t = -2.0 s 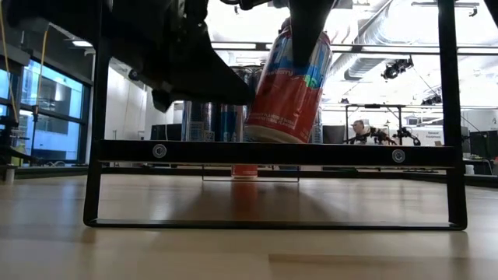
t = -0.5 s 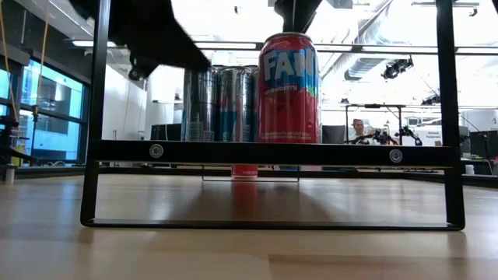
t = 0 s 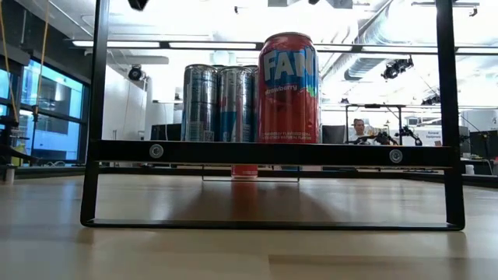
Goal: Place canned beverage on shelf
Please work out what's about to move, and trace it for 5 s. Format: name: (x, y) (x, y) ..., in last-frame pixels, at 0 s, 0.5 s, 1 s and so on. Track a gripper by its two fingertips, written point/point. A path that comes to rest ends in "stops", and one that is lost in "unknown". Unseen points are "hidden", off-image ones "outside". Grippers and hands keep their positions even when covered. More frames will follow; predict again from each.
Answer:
red Fanta can: (289, 91) (289, 91) (289, 91) (279, 93) (263, 97) (256, 100) (256, 100) (249, 101) (236, 103) (230, 103) (229, 103)
robot's left gripper: outside outside outside outside outside outside outside outside outside outside (156, 80)/(156, 80)
robot's right gripper: outside/(311, 6) outside/(370, 20) (344, 89)/(345, 91) (312, 79)/(312, 79) (251, 36)/(251, 36) (311, 64)/(311, 64) (297, 122)/(297, 122) (272, 107)/(272, 107) (236, 72)/(236, 72) (260, 75)/(260, 75) (264, 95)/(264, 95)

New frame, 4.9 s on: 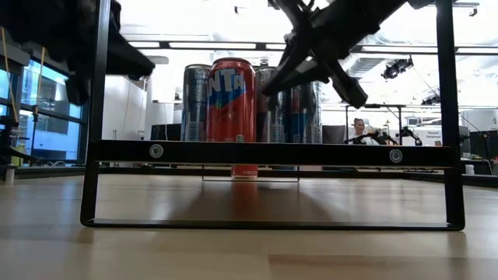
red Fanta can: (230, 103) (224, 103) (218, 103) (216, 103) (212, 103) (209, 103) (206, 103) (197, 102) stops
robot's left gripper: (154, 72)/(154, 72) (165, 103)/(165, 103) (163, 103)/(163, 103) (164, 76)/(164, 76) (161, 76)/(161, 76) (156, 87)/(156, 87) (156, 89)/(156, 89) (155, 89)/(155, 89) (160, 94)/(160, 94) (139, 40)/(139, 40) outside
robot's right gripper: (263, 93)/(263, 93) (255, 96)/(255, 96) (243, 93)/(243, 93) (247, 95)/(247, 95) (241, 86)/(241, 86) (237, 82)/(237, 82) (236, 81)/(236, 81) (223, 89)/(223, 89) (249, 59)/(249, 59) outside outside

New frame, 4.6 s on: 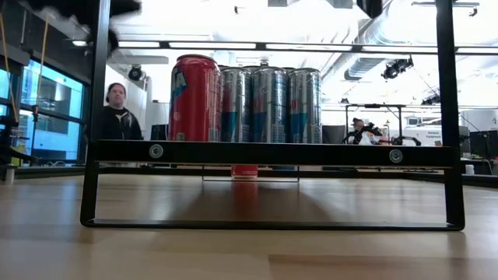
robot's left gripper: (142, 17)/(142, 17) outside outside outside outside outside (136, 14)/outside (137, 12)/outside (136, 14)/outside (136, 14)/outside (138, 19)/(142, 2)
robot's right gripper: outside outside outside outside outside/(314, 10) (254, 37)/(277, 54) (232, 101)/(257, 113) (231, 122)/(257, 132) (231, 143)/(258, 151) (239, 135)/(261, 140) (281, 65)/(302, 69)

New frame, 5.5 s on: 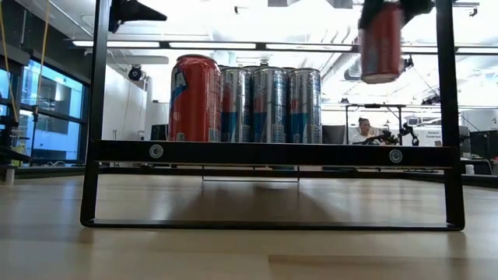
red Fanta can: (381, 43) (346, 12) (315, 56) (296, 71) (292, 74) (292, 75) (292, 75) (295, 75) (299, 74) (300, 75) (298, 83)
robot's left gripper: (167, 18)/outside outside outside outside outside outside outside outside outside outside outside
robot's right gripper: (358, 31)/(377, 44) outside/(349, 9) (312, 9)/(291, 49) (296, 44)/(272, 74) (301, 42)/(270, 79) outside/(291, 31) outside/(327, 34) (254, 33)/(325, 71) (275, 52)/(326, 76) (278, 9)/(285, 53) (299, 51)/(288, 74)

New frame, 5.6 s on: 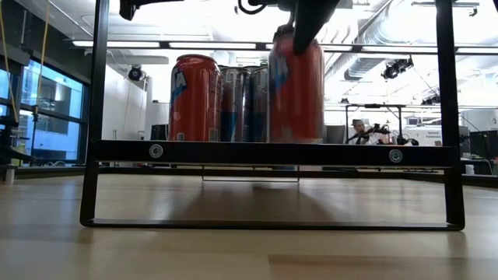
red Fanta can: (296, 91) (300, 93) (303, 96) stops
robot's left gripper: outside (184, 3)/outside outside outside outside outside outside outside outside stops
robot's right gripper: (296, 55)/(285, 81) (283, 49)/(276, 76) outside/(284, 28) (367, 2)/(363, 20) outside outside outside outside outside outside outside

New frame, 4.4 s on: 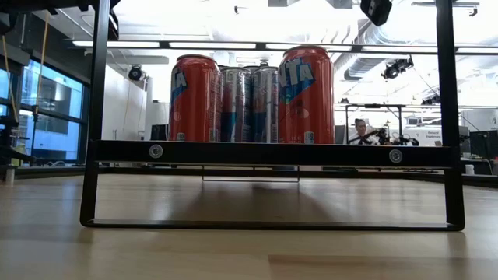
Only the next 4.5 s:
robot's right gripper: outside outside outside outside (333, 2)/(334, 6) (339, 11)/(340, 15) (338, 12)/(339, 16) (371, 24)/(372, 29) (424, 58)/(425, 65) (348, 90)/(348, 90)

